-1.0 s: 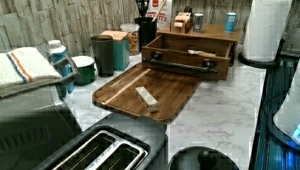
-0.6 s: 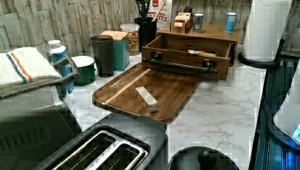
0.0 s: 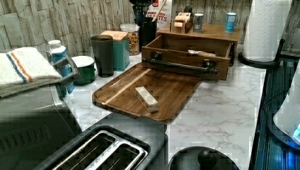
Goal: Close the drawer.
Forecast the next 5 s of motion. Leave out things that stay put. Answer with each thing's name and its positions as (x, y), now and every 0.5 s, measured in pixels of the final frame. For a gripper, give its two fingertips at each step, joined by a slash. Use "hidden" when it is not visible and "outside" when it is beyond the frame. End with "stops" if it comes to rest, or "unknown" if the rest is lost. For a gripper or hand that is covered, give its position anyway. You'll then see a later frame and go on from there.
wooden drawer with black handle: (187, 58) (187, 58) (187, 58) (187, 58) (187, 58) (187, 57) (191, 52) (192, 50) (194, 48) stops
black robot gripper: (140, 26)/(142, 25) (146, 47)/(148, 45) (151, 64)/(153, 62) (156, 74)/(159, 72) (162, 80)/(165, 78) (173, 78)/(175, 76) (178, 69)/(180, 67) (180, 64)/(182, 62) (183, 60)/(185, 58) stops

